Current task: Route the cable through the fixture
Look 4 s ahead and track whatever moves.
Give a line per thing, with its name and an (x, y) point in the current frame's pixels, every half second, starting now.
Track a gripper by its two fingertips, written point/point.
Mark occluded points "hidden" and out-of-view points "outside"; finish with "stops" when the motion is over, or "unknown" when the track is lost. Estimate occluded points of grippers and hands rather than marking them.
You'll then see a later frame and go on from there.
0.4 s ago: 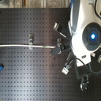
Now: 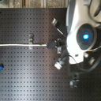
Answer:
white cable with colored markers: (51, 45) (51, 44) (52, 44) (52, 43) (51, 42) (51, 42) (52, 41) (52, 41) (53, 41)
robot's right gripper: (69, 44)/(69, 43) (60, 45)/(60, 43) (55, 46)/(55, 45) (55, 46)/(55, 44) (53, 45)/(54, 45) (52, 45)/(53, 45) (52, 44)/(53, 44) (53, 44)/(54, 43) (54, 43)/(55, 43)

